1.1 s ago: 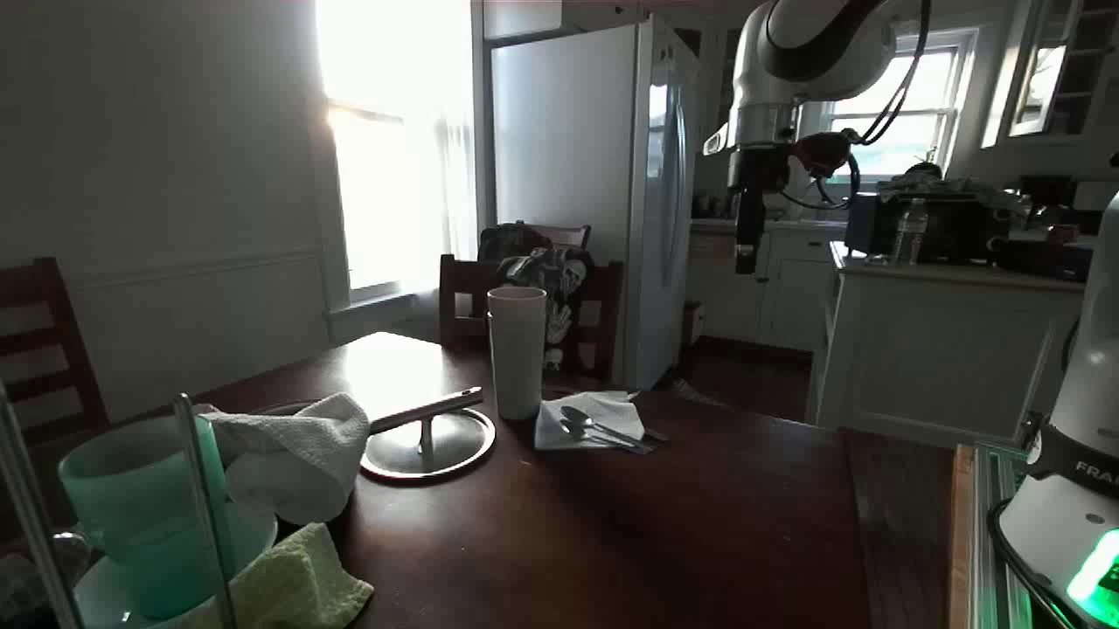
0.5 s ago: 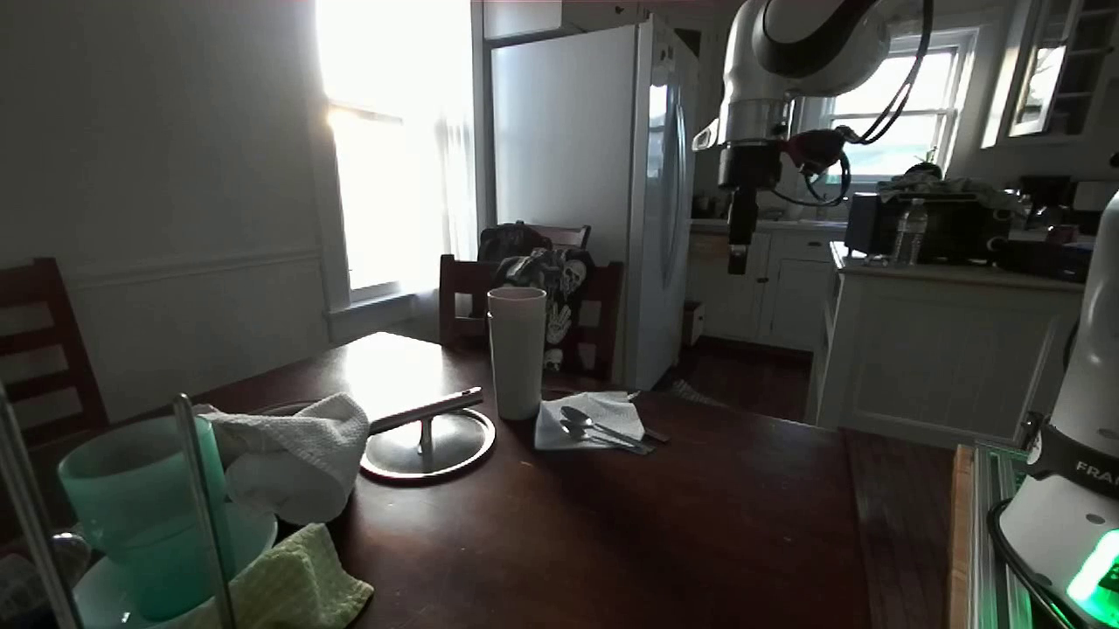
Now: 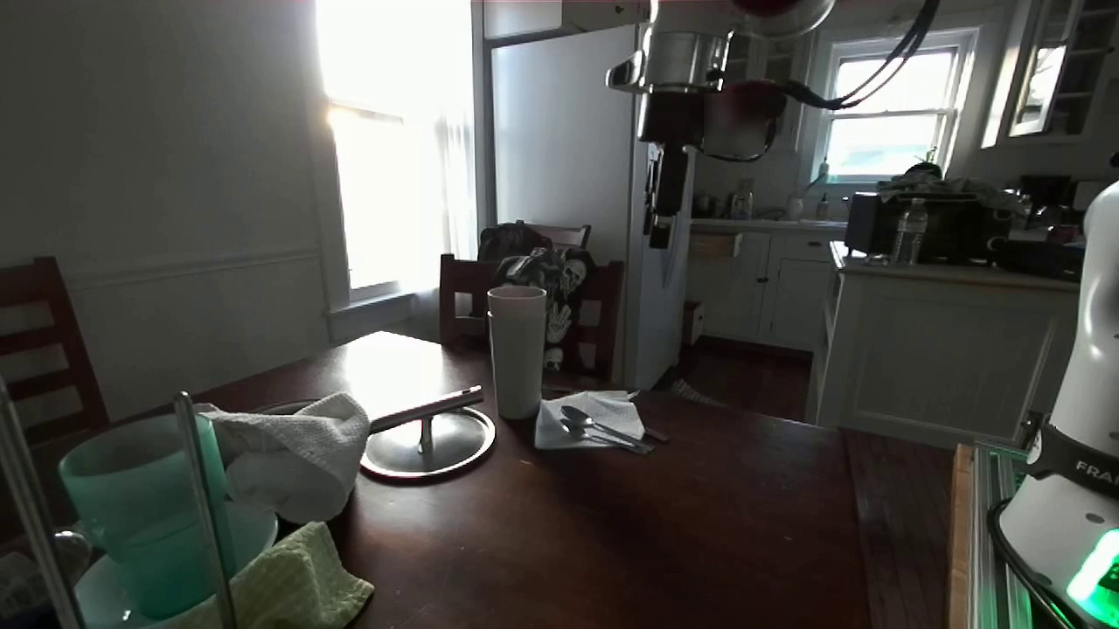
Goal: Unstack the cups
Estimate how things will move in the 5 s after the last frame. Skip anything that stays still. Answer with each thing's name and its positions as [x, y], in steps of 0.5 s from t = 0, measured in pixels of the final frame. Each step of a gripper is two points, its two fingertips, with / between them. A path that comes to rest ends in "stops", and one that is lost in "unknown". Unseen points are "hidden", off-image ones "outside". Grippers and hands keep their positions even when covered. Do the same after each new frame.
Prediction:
white plastic cup: [518, 348] [518, 348] [518, 348] [516, 343] [514, 336] [510, 321] [501, 281] [511, 276] [516, 274] [519, 270] [515, 260]
white plastic cup: [518, 358] [518, 358] [518, 358] [516, 354] [514, 347] [510, 332] [501, 293] [509, 290] [514, 288] [516, 302] [510, 359]
gripper: [652, 236]/[658, 248] [584, 234]/[586, 247] [541, 279]/[540, 293] [517, 295]/[516, 304] [517, 306]/[516, 309] [511, 292]/[511, 293] [503, 237]/[503, 238] [514, 230]/[514, 230] [522, 231]/[522, 231] [524, 224]/[524, 224] [518, 216]/[518, 217]

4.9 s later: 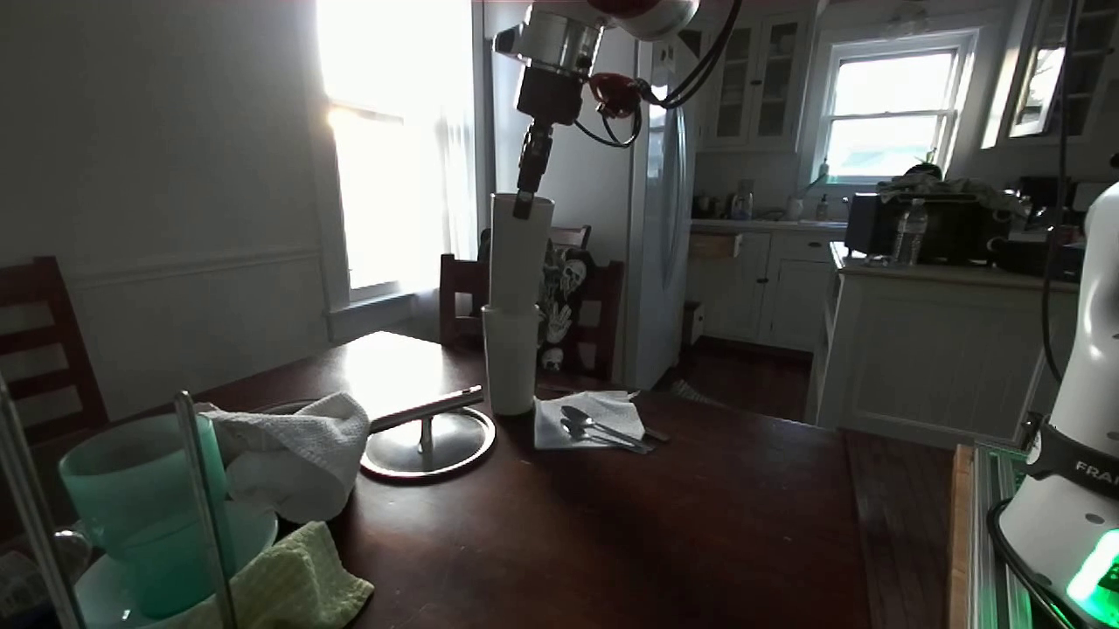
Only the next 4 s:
white plastic cup: [518, 259] [508, 263] [495, 232] [514, 204] [531, 228] [527, 281] [516, 315] [509, 331] [507, 334]
gripper: [521, 217]/[521, 218] [509, 225]/[509, 226] [495, 196]/[495, 196] [512, 163]/[512, 164] [536, 190]/[536, 190] [524, 256]/[524, 257] [512, 288]/[511, 288] [505, 304]/[505, 305] [498, 292]/[494, 298]

